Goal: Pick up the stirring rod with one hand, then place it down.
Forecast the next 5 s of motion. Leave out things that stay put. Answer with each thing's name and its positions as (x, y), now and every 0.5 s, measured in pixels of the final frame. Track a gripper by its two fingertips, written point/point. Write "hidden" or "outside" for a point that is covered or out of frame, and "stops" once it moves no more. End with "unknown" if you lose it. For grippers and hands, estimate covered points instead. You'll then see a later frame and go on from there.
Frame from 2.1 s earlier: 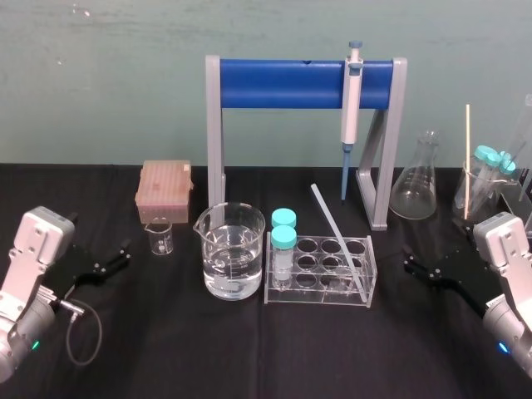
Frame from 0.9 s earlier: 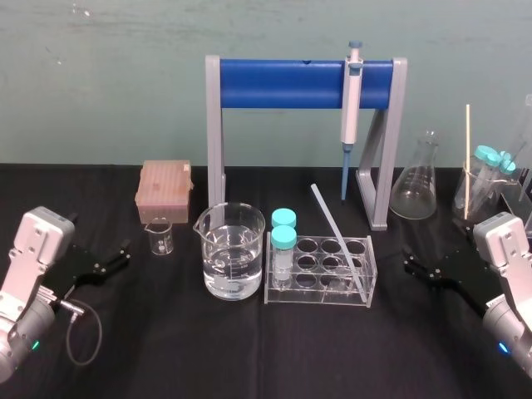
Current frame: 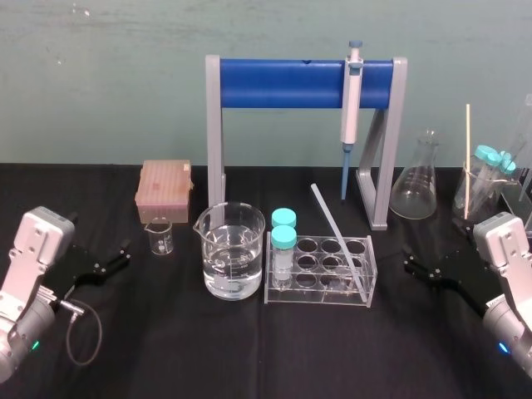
white stirring rod: (340, 243) (340, 243) (340, 243) (340, 243) (340, 243) (340, 243) (340, 243) (341, 242) (343, 235) (344, 221) (347, 152)
robot's right gripper: (404, 249)/(449, 226) (408, 243)/(454, 221) (366, 224)/(407, 198) (321, 225)/(354, 197) (306, 227)/(336, 200) (303, 221)/(333, 195) (303, 221)/(333, 195) (309, 215)/(326, 200) (319, 210)/(322, 207) (320, 206)/(323, 204) (328, 112)/(331, 110)

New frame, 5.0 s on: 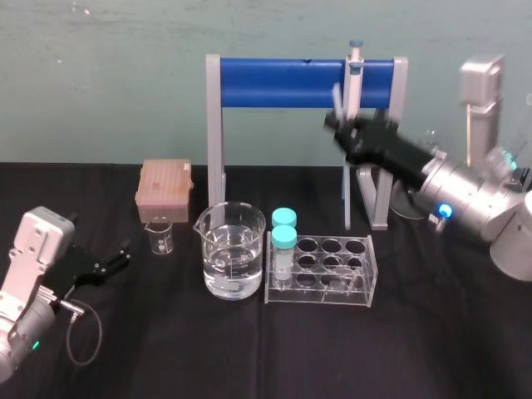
white stirring rod: (344, 157) (374, 114) (379, 145) stops
robot's right gripper: (327, 116)/(330, 114) (366, 82)/(370, 80) (367, 110)/(370, 107) stops

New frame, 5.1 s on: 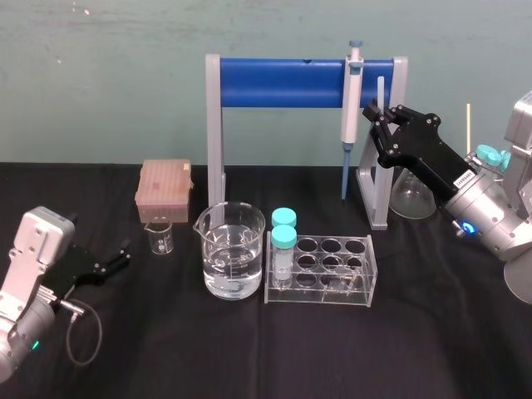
white stirring rod: (379, 143) (370, 161) (364, 182) (365, 192) (362, 200) (353, 210) (346, 226) (345, 233) (343, 239) stops
robot's right gripper: (366, 108)/(370, 106) (357, 124)/(360, 122) (349, 146)/(351, 144) (350, 160)/(353, 158) (345, 166)/(348, 164) (338, 177)/(340, 175) (329, 195)/(332, 193) (327, 200)/(329, 198) (322, 200)/(331, 193) (314, 205)/(336, 188) (333, 145)/(367, 123)

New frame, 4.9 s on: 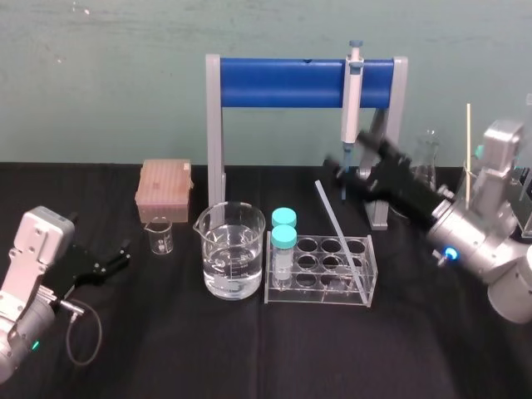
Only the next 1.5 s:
robot's right gripper: (325, 160)/(357, 138) (404, 142)/(445, 135) (401, 205)/(441, 203) (402, 204)/(441, 201)

